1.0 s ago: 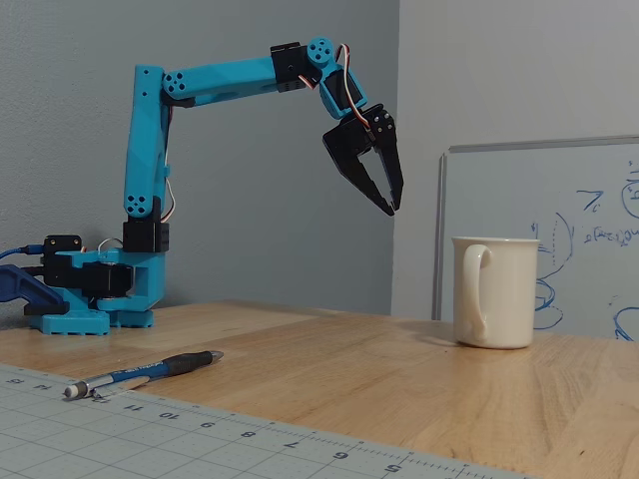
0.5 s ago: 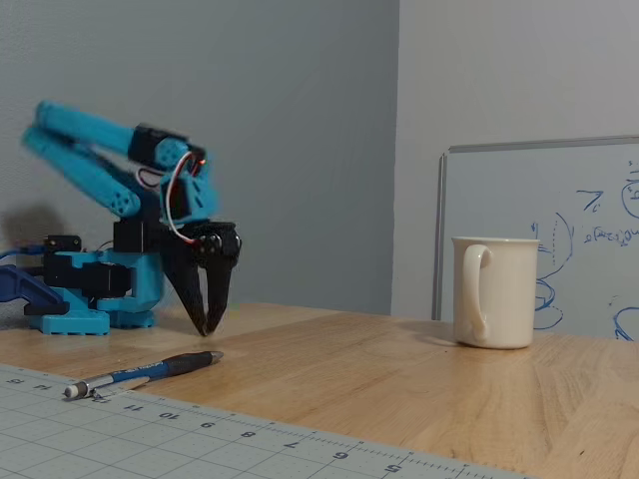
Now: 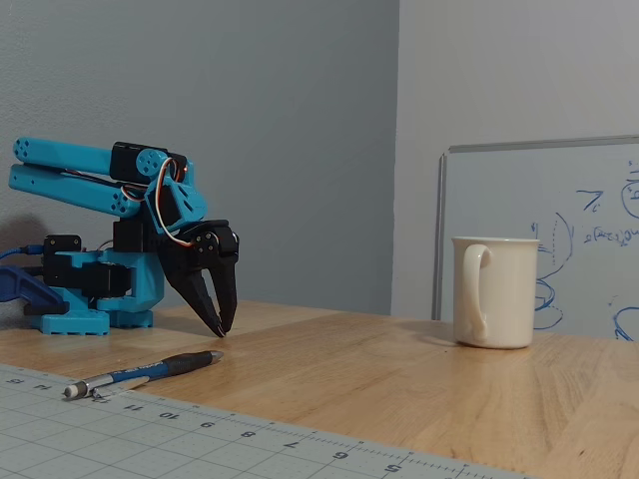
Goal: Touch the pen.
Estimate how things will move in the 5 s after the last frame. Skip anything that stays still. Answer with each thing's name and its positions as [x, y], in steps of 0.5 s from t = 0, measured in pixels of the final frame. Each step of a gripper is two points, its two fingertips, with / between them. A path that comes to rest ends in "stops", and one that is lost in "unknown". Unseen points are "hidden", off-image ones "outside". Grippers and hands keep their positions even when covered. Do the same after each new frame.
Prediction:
blue pen with black grip: [146, 373] [146, 373] [146, 373] [146, 373] [146, 373] [146, 373] [146, 373] [144, 373] [132, 371] [121, 370] [116, 369]
black robot gripper: [222, 336]/[227, 331] [222, 336]/[227, 331] [221, 336]/[226, 331] [220, 336]/[225, 331] [226, 286]/[230, 283] [190, 285]/[196, 282] [161, 315]/[168, 310] [163, 344]/[170, 340] [160, 362]/[168, 359] [164, 362]/[172, 358] [173, 313]/[180, 309]

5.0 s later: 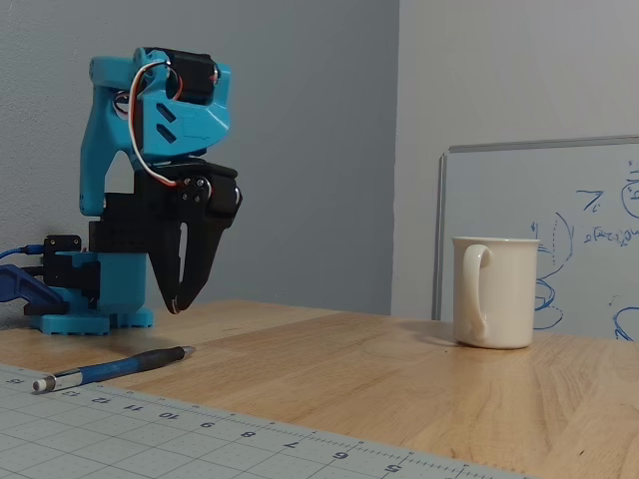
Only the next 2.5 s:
black robot gripper: [173, 313]/[180, 309] [171, 328]/[178, 325] [168, 335]/[176, 332] [159, 340]/[167, 337] [151, 344]/[158, 342] [143, 348]/[150, 347]

